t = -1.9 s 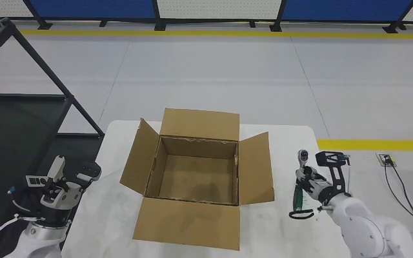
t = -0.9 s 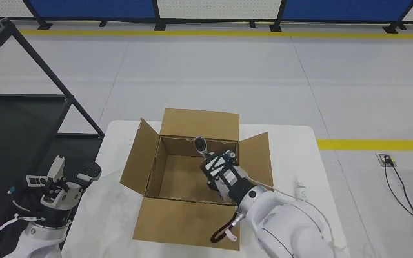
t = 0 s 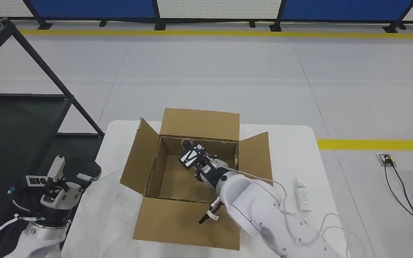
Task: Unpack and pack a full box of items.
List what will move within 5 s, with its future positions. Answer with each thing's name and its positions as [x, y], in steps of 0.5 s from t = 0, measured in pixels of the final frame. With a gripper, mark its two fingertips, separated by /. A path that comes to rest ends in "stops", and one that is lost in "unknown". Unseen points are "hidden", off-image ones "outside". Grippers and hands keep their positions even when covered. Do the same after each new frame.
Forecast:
green-handled ratchet wrench: [201, 164] hidden hidden hidden hidden hidden hidden hidden hidden [199, 180] [199, 180]
robot's right gripper: [195, 157]/[196, 156] [187, 164]/[188, 163] [191, 173]/[192, 172] [190, 177]/[193, 171] [186, 176]/[193, 164] [179, 168]/[186, 156] [171, 166]/[181, 150] [179, 177]/[209, 144] [176, 182]/[205, 149] [246, 146]/[296, 132] [305, 176]/[349, 181]

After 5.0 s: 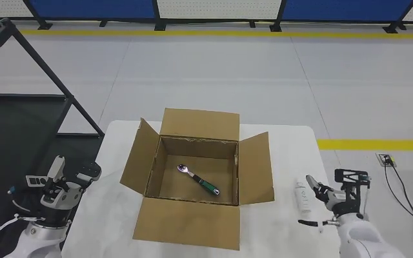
small white bottle: [302, 195] [302, 195] [302, 195] [305, 183] [308, 171] [252, 162] [198, 164] hidden hidden hidden hidden
robot's right gripper: [305, 176]/[349, 181] [293, 195]/[330, 195] [294, 195]/[312, 194] [293, 197]/[308, 196] [301, 177]/[312, 177] [254, 158]/[266, 150] [186, 172]/[194, 161] [195, 169]/[202, 160] [201, 172]/[207, 164] [198, 173]/[207, 162] [191, 176]/[207, 154]

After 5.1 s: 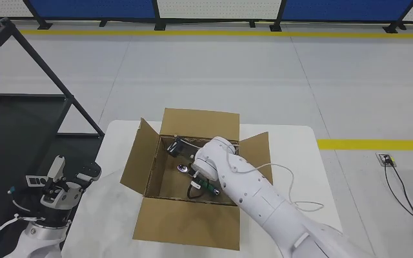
robot's left gripper: [96, 164]/[57, 158] [96, 164]/[57, 158] [96, 164]/[57, 158] [114, 168]/[86, 154] [130, 175]/[112, 161] [152, 179]/[143, 165] [156, 180]/[150, 166] [165, 182]/[163, 165] [166, 184]/[167, 166] stops
robot's right gripper: [186, 175]/[204, 151] [169, 191]/[191, 152] [151, 198]/[180, 151] [156, 189]/[188, 143] [182, 183]/[208, 140] [216, 163]/[237, 139] [234, 151]/[249, 138] [254, 139]/[269, 138] [264, 147]/[280, 157] [232, 164]/[243, 164] [193, 167]/[211, 167]

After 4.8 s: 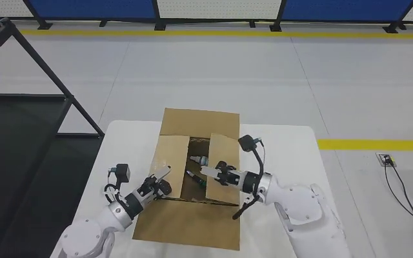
robot's left gripper: [167, 184]/[168, 166] [168, 184]/[169, 165] [168, 184]/[169, 164] [167, 184]/[169, 163] [163, 179]/[159, 160] [130, 203]/[119, 185] [131, 221]/[135, 205] [118, 190]/[99, 167] [140, 188]/[124, 163] [134, 175]/[113, 154] [142, 177]/[124, 155]
robot's right gripper: [201, 169]/[218, 168] [189, 169]/[208, 170] [188, 171]/[210, 172] [186, 174]/[209, 172] [190, 165]/[208, 162] [212, 147]/[221, 146] [214, 148]/[222, 148] [204, 149]/[211, 148] [202, 149]/[209, 147] stops

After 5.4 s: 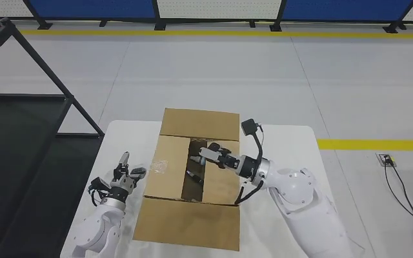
clear tape strip: [156, 168] [152, 166] [148, 166] [143, 165] [141, 165] [141, 165] [140, 164] [137, 163] [135, 164] stops
robot's left gripper: [141, 171]/[124, 152] [131, 160]/[131, 159] [127, 159]/[127, 159] [118, 158]/[118, 158] [118, 158]/[118, 158] [119, 158]/[119, 158] [116, 157]/[116, 157] [112, 157]/[111, 156] [109, 158]/[108, 157] [107, 158]/[107, 158] [116, 165]/[102, 153]
robot's right gripper: [201, 151]/[209, 150] [177, 159]/[191, 160] [174, 158]/[190, 163] [173, 159]/[191, 165] [167, 162]/[184, 168] [172, 164]/[172, 164] stops

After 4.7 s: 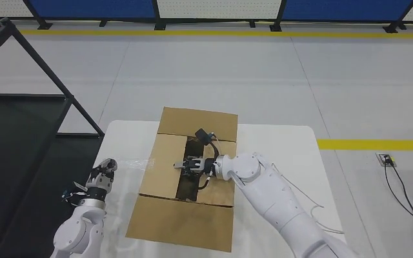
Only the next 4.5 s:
robot's left gripper: [109, 159]/[108, 158] [117, 164]/[105, 153] [118, 164]/[106, 154] [119, 163]/[108, 153] stops
robot's right gripper: [174, 165]/[175, 165] [175, 165]/[175, 165] [174, 157]/[182, 161] [174, 146]/[191, 152] [154, 153]/[174, 153] [127, 160]/[154, 159] [123, 156]/[152, 157] [124, 157]/[153, 159] [125, 157]/[154, 159] [113, 154]/[142, 152]

